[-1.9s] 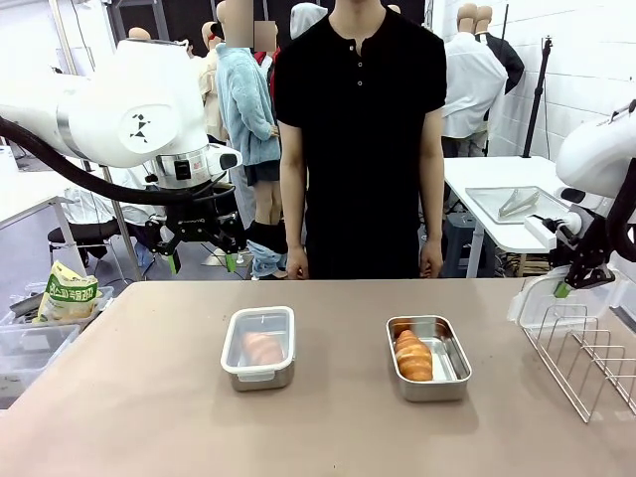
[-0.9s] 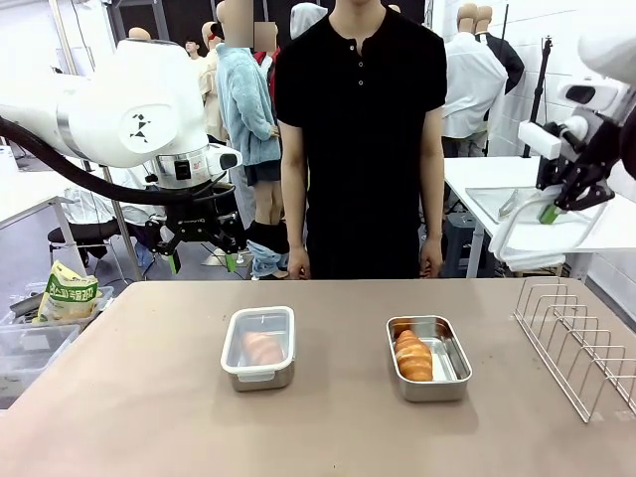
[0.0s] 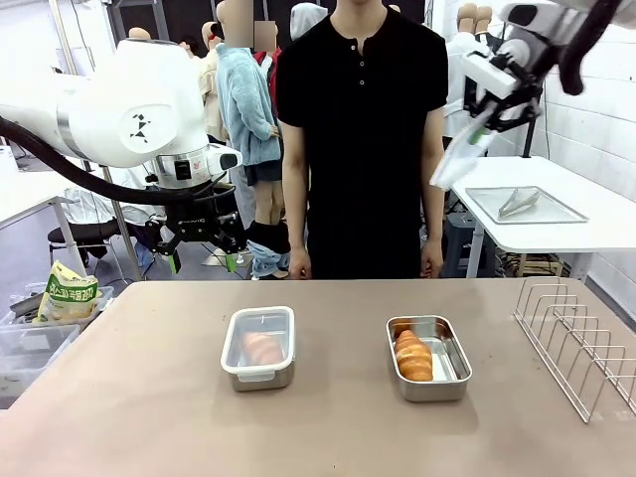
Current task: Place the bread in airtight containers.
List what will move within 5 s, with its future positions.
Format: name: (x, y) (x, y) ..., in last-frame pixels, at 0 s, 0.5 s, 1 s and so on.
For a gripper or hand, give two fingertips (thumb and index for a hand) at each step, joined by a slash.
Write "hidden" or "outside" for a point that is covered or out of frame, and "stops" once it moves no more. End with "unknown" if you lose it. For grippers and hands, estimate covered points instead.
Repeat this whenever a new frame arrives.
clear plastic container lid: (463, 149) (426, 141) (421, 139) stops
hand on the left: (308, 277)/(299, 282) (307, 277)/(298, 282) (305, 278)/(295, 283) (321, 258)/(316, 263) (362, 207)/(368, 212) (395, 166)/(409, 172) (395, 165)/(409, 171) (395, 165)/(408, 171) (392, 167)/(406, 172) (389, 170)/(403, 174) (388, 173)/(401, 177)
hand on the right: (423, 274)/(433, 279) (421, 274)/(431, 280) (419, 274)/(429, 280) (420, 248)/(428, 255) (425, 184)/(430, 191) (430, 132)/(432, 140) (430, 132)/(433, 140) (431, 132)/(433, 141) (429, 131)/(432, 140) stops
robot's right gripper: (470, 141)/(473, 143) (422, 135)/(424, 138) (427, 132)/(430, 134) (426, 133)/(429, 135) (427, 133)/(429, 135) (427, 133)/(429, 136) (427, 133)/(430, 136) (427, 133)/(430, 136) (421, 122)/(439, 139) (418, 110)/(452, 141) (419, 111)/(454, 143)

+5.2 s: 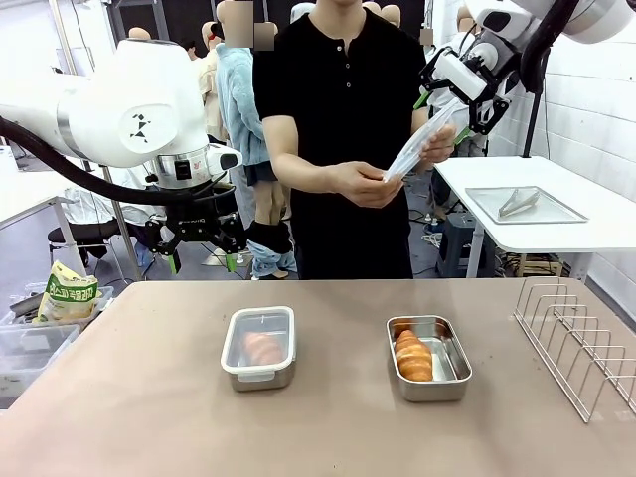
clear plastic container lid: (419, 141) (421, 142) (423, 144) (424, 144) (406, 150) (381, 215) (412, 302) (426, 338) (429, 346) stops
hand on the left: (388, 174)/(401, 178) (389, 175)/(403, 179) (390, 177)/(404, 179) (391, 177)/(405, 179) (374, 183)/(388, 187) (355, 222)/(355, 232) (381, 293)/(367, 314) (395, 330)/(377, 350) (397, 338)/(384, 354) (432, 346)/(436, 374) (441, 352)/(450, 389)
hand on the right: (424, 130)/(431, 138) (426, 132)/(432, 140) (428, 134)/(433, 142) (428, 134)/(435, 142) (415, 141)/(418, 151) (410, 178)/(412, 210) (439, 289)/(460, 305) (452, 330)/(477, 346) (454, 336)/(469, 347) (428, 312)/(437, 331) (419, 308)/(427, 325)

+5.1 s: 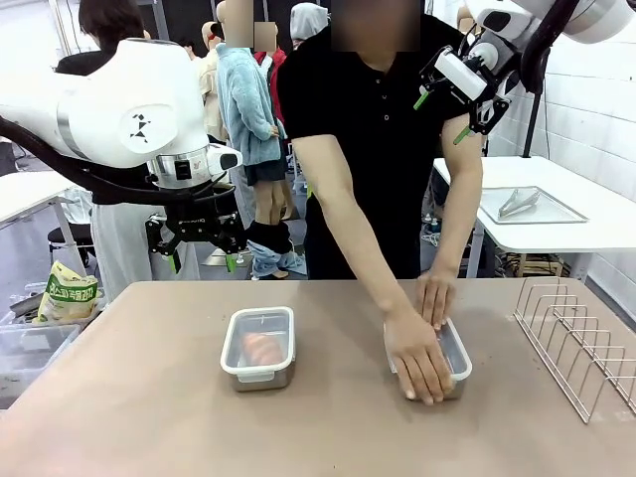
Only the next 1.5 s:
hand on the left: (441, 353)/(450, 392) (336, 298)/(332, 313) (288, 277)/(279, 283) (291, 277)/(282, 284)
hand on the right: (418, 308)/(426, 324) (413, 279)/(419, 288) (409, 270)/(413, 277) (411, 273)/(418, 280)

